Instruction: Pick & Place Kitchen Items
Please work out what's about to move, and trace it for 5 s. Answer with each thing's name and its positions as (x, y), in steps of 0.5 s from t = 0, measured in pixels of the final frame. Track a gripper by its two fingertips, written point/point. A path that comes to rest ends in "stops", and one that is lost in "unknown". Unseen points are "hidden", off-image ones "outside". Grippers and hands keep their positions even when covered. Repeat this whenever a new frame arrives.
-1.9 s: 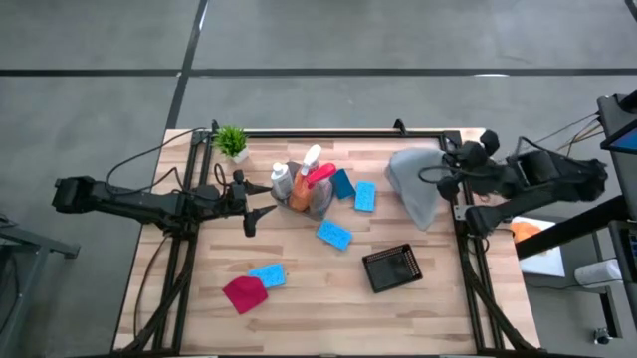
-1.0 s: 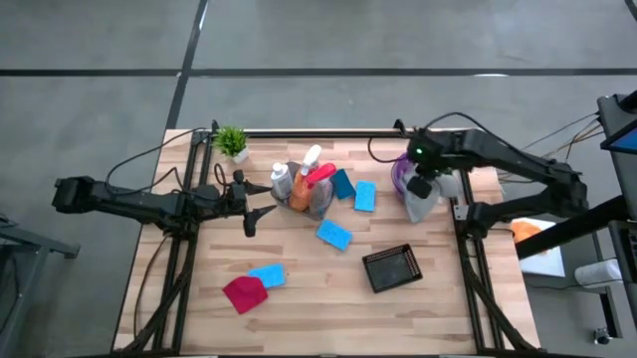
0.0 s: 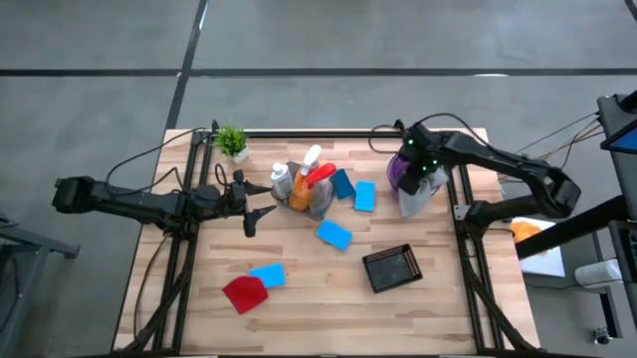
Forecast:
robot's right gripper: (406, 175)/(406, 175) (405, 177)/(412, 167) (403, 168)/(412, 153) (399, 204)/(403, 187) (400, 220)/(402, 205) (403, 229)/(404, 214) (405, 218)/(408, 205) (399, 220)/(402, 206) (414, 224)/(416, 209) (412, 223)/(415, 210) (406, 225)/(410, 211)

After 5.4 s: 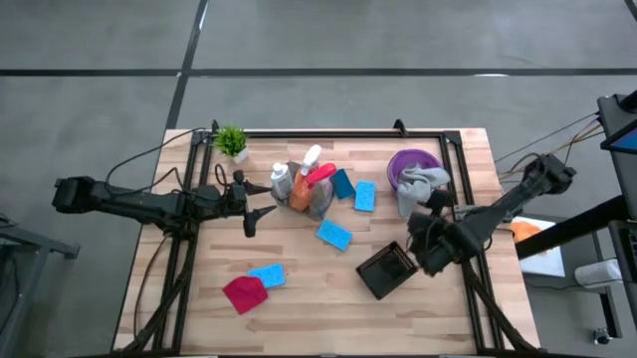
grey cloth: (419, 187) (419, 188) (418, 186) (418, 184) (417, 181) (418, 175) stops
robot's left gripper: (272, 190)/(276, 206) (272, 190)/(276, 206) (272, 190)/(276, 206) (272, 190)/(276, 206) (272, 190)/(276, 206) (272, 190)/(276, 206) (272, 190)/(276, 206) (272, 190)/(276, 206) (272, 190)/(276, 206) (273, 195)/(276, 211) (255, 230)/(255, 247)
robot's right gripper: (411, 219)/(417, 203) (418, 206)/(425, 191) (415, 204)/(420, 189) (416, 196)/(416, 196) (413, 187)/(413, 187) (423, 169)/(423, 169) (414, 178)/(414, 178) (414, 178)/(414, 178) (410, 177)/(416, 169) (370, 188)/(377, 170) (348, 228)/(350, 207)

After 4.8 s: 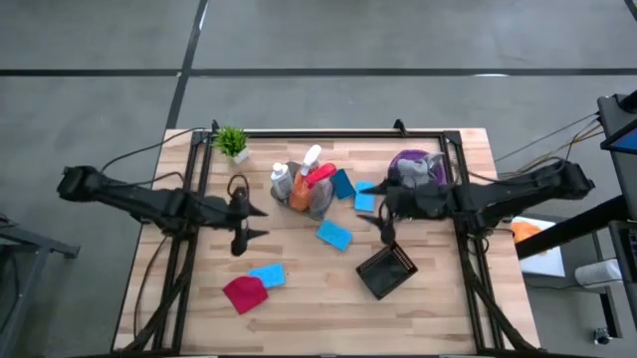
red cloth: (245, 293) (245, 293) (245, 293) (246, 294) (261, 279) (278, 259) (296, 240) (300, 236) (300, 237) (301, 238) (303, 250)
robot's left gripper: (268, 214)/(269, 231) (240, 257)/(240, 273) (235, 275)/(239, 291) (232, 286)/(233, 290) (238, 291)/(238, 291) (264, 267)/(264, 267) (290, 246)/(290, 246) (296, 237)/(296, 237) (296, 236)/(296, 236) (296, 237)/(296, 237) (289, 258)/(288, 263)
robot's right gripper: (356, 214)/(359, 193) (338, 240)/(338, 218) (340, 239)/(340, 216) (341, 239)/(342, 217) (341, 242)/(341, 219) (336, 259)/(333, 236) (322, 260)/(321, 238) (317, 250)/(321, 229) (311, 245)/(317, 228) (311, 240)/(311, 239) (312, 244)/(312, 244)

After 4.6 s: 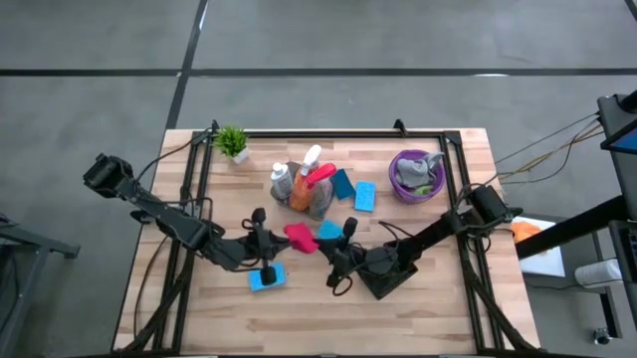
red cloth: (301, 238) (304, 253) (307, 268) (339, 237) (371, 206) (402, 175) (408, 172) stops
robot's left gripper: (296, 240)/(296, 240) (286, 256)/(286, 261) (268, 242)/(268, 248) stops
robot's right gripper: (312, 241)/(312, 241) (312, 246)/(312, 245) (311, 258)/(311, 258) (330, 273)/(330, 273) (376, 198)/(377, 198) (418, 164)/(418, 164) (424, 168)/(424, 168) (418, 183)/(418, 183) (414, 180)/(418, 175) (409, 178)/(420, 164) (381, 182)/(389, 165)

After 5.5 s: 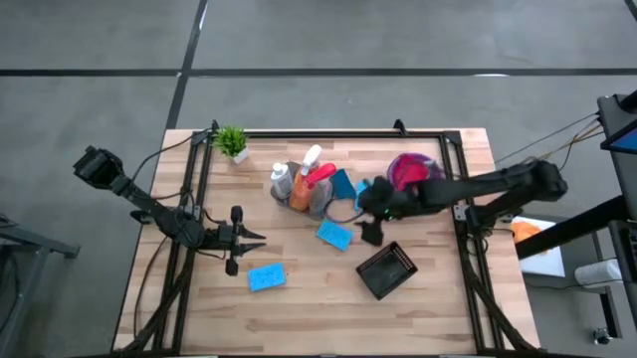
blue sponge: (334, 235) (334, 235) (335, 235) (335, 235) (335, 235) (335, 235) (335, 234) (336, 233) (338, 232) (341, 234) (353, 243)
robot's right gripper: (355, 223)/(360, 204) (339, 243)/(344, 225) (337, 246)/(342, 229) (339, 246)/(344, 229) (343, 240)/(344, 235) (344, 241)/(346, 234) (342, 242)/(346, 227) (345, 238)/(349, 223) (349, 233)/(349, 232) (350, 233)/(350, 232) (378, 237)/(378, 237)

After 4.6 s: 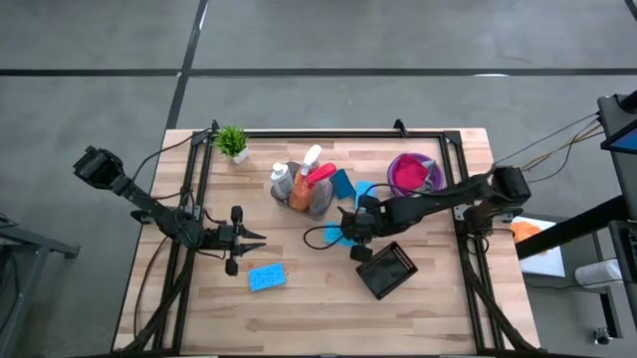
blue sponge: (341, 235) (355, 245) (369, 255) (383, 266) stops
robot's left gripper: (266, 239)/(266, 244) (266, 239)/(266, 244) (266, 239)/(266, 244) (266, 238)/(265, 244) (266, 238)/(266, 244) (266, 238)/(266, 244) (266, 238)/(266, 244) (264, 255)/(263, 263) (261, 271)/(260, 280) (264, 275)/(264, 284) (261, 278)/(261, 278)
robot's right gripper: (351, 232)/(351, 232) (384, 244)/(384, 244) (397, 256)/(397, 256) (395, 258)/(395, 257) (395, 258)/(395, 258) (395, 261)/(393, 251) (373, 272)/(370, 252) (349, 283)/(346, 262) (350, 280)/(348, 260) stops

